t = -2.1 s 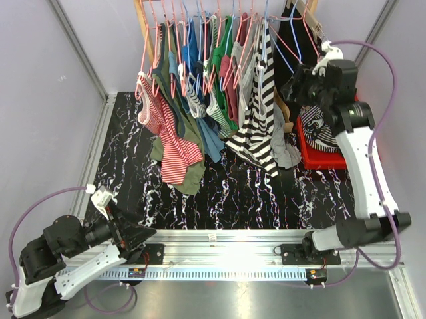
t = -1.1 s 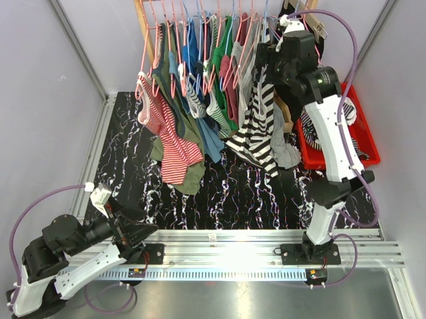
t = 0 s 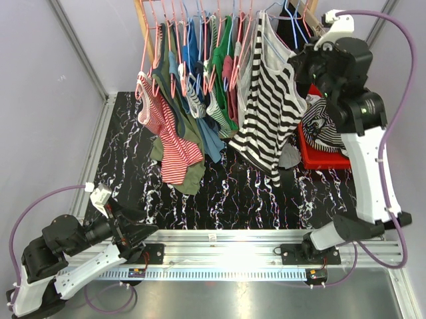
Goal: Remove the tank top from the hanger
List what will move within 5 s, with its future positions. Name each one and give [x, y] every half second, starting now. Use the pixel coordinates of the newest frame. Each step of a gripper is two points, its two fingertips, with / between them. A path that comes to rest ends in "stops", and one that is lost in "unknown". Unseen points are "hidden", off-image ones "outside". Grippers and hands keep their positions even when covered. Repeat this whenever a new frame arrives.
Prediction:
black-and-white striped tank top: [269, 109] [279, 145] [267, 197] [239, 205] [224, 196] [216, 202] [212, 218] [218, 243] [226, 235] [230, 224] [230, 224]
light blue hanger: [284, 44] [295, 94] [256, 161] [232, 177] [236, 174] [233, 182] [225, 206] [222, 226] [227, 199] [230, 180] [230, 180]
white tank top: [246, 92] [251, 100] stops
robot's left gripper: [146, 213]/[157, 226] [151, 210]/[161, 224] [171, 199]/[181, 217] [187, 191]/[197, 213] [151, 182]/[151, 183] [151, 185]/[151, 186] [140, 185]/[141, 185] [146, 180]/[152, 183] [162, 187]/[176, 207] [170, 182]/[188, 199] [180, 187]/[184, 191]
robot's right gripper: [294, 59]/[295, 59] [327, 133]/[327, 133] [302, 201]/[302, 201] [285, 200]/[285, 200] [286, 196]/[286, 196] [287, 206]/[287, 205] [285, 228]/[285, 227] [289, 234]/[289, 233] [281, 201]/[281, 200] [277, 192]/[278, 192] [278, 192]/[278, 192]

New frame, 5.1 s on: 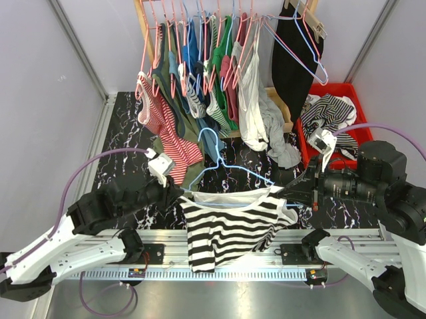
black-and-white striped tank top: [230, 224] [230, 224] [231, 223] [236, 219] [241, 218] [244, 227] [242, 238] [242, 237] [242, 236] stops
light blue hanger: [230, 180] [232, 181] [233, 181] [239, 177] [247, 167] [241, 177] [218, 205] [217, 201] [217, 199] [217, 200] [220, 192]
robot's left gripper: [180, 187]/[183, 190] [168, 184]/[182, 193] [180, 187]/[182, 188] [176, 186]/[176, 186] [166, 180]/[187, 193] [157, 183]/[170, 201] [171, 203]/[176, 231] [179, 227]/[178, 245] [178, 229]/[177, 243] [176, 237]/[176, 237] [179, 225]/[179, 225]
robot's right gripper: [278, 192]/[278, 191] [279, 193]/[279, 192] [280, 194]/[280, 193] [283, 194]/[283, 194] [303, 187]/[303, 186] [286, 189]/[287, 189] [272, 208]/[272, 207] [275, 202]/[275, 201] [274, 199]/[274, 199] [272, 200]/[273, 198] [269, 165]/[294, 156]

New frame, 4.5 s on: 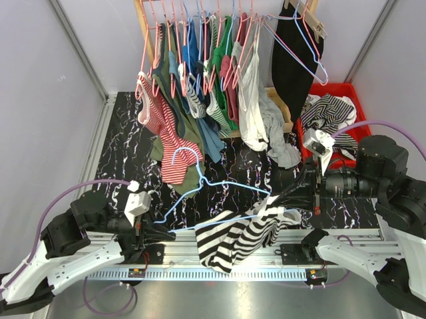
black-and-white striped tank top: [242, 236] [242, 233] [239, 232] [235, 233] [240, 225] [272, 189] [304, 153] [329, 124] [330, 123] [334, 123] [335, 124]
light blue hanger: [216, 200] [220, 192] [203, 178] [176, 160] [157, 147] [163, 148] [169, 150] [174, 153] [180, 164] [186, 183] [190, 197]
robot's left gripper: [176, 237]/[176, 237] [178, 225]/[179, 225] [161, 207]/[161, 208] [147, 197]/[148, 197] [144, 200]/[144, 200] [146, 198]/[147, 198] [152, 199]/[152, 200] [156, 204]/[156, 204] [160, 210]/[160, 210] [152, 233]/[152, 233] [154, 239]/[154, 240]
robot's right gripper: [273, 199]/[273, 199] [269, 167]/[294, 156] [254, 188]/[277, 184] [230, 241]/[253, 234] [235, 238]/[236, 238] [297, 161]/[298, 161] [344, 121]/[345, 121] [330, 127]/[331, 127] [332, 121]/[344, 141] [286, 160]/[294, 168] [252, 200]/[257, 189]

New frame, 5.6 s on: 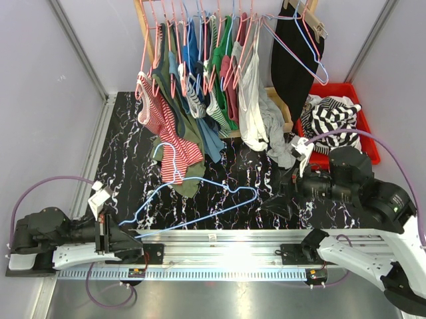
light blue hanger: [184, 199] [193, 218] [189, 214] [191, 213] [229, 168] [324, 97] [292, 58] [286, 35] [285, 37] [291, 39] [296, 40]
robot's left gripper: [142, 244]/[142, 245] [143, 255]/[143, 256] [141, 252]/[141, 253] [141, 251]/[141, 252] [133, 220]/[133, 232] [151, 214]/[160, 229] [162, 213]/[171, 229] [163, 212]/[171, 229] [164, 212]/[171, 229] [165, 212]/[173, 229] [167, 212]/[176, 228]
robot's right gripper: [260, 204]/[273, 184] [248, 223]/[255, 202] [246, 242]/[246, 228] [243, 235]/[243, 235] [263, 207]/[263, 207] [317, 158]/[317, 158] [285, 103]/[286, 103] [280, 72]/[281, 72] [279, 80]/[282, 80] [281, 113]/[305, 116] [235, 97]/[260, 98]

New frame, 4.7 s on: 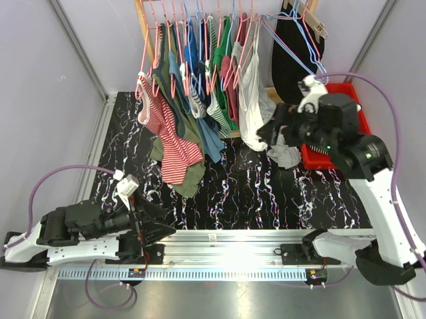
white tank top: [252, 103] [252, 103] [253, 104] [256, 103] [260, 97] [265, 99] [269, 130] [263, 173] [249, 200] stops
pink hanger: [247, 47] [247, 47] [252, 45] [262, 44] [274, 40] [284, 44] [291, 84] [282, 140] [260, 166] [258, 169] [256, 171]
robot's left gripper: [167, 212]/[176, 229] [167, 212]/[176, 228] [163, 212]/[169, 228] [163, 212]/[169, 228] [162, 212]/[169, 228] [162, 212]/[169, 227] [169, 208]/[180, 224] [190, 186]/[206, 207] [207, 172]/[230, 190] [208, 166]/[213, 169] [214, 169]/[220, 172]
robot's right gripper: [258, 131]/[281, 130] [231, 70]/[256, 73] [242, 75]/[254, 77] [270, 73]/[271, 73] [274, 71]/[275, 71] [287, 64]/[288, 64] [302, 134]/[303, 134] [295, 196]/[296, 196] [286, 211]/[286, 211] [285, 213]/[285, 213] [284, 214]/[284, 213]

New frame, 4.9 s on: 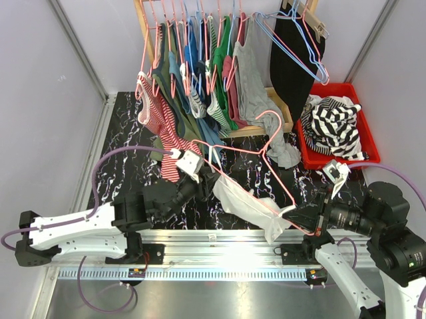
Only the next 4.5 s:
white tank top: [250, 203] [245, 201] [224, 197] [239, 221] [243, 227] [241, 228] stops
pink hanger: [256, 171] [257, 172] [252, 179] [261, 167] [240, 183] [226, 205] [218, 218] [213, 212] [208, 206] [205, 214]
robot's left gripper: [213, 168]/[220, 172] [204, 163]/[205, 163] [170, 151]/[171, 151] [164, 173]/[184, 184] [148, 193]/[163, 208] [163, 214]/[170, 236] [169, 243]/[168, 248] [168, 242]/[168, 242] [174, 236]/[175, 236] [162, 229]/[162, 230]
robot's right gripper: [284, 214]/[284, 213] [284, 215]/[284, 215] [282, 222]/[282, 222] [286, 211]/[286, 210] [273, 225]/[273, 225] [270, 235]/[270, 235] [270, 234]/[270, 233] [264, 218]/[277, 202] [264, 196]/[290, 192] [249, 210]/[272, 208]

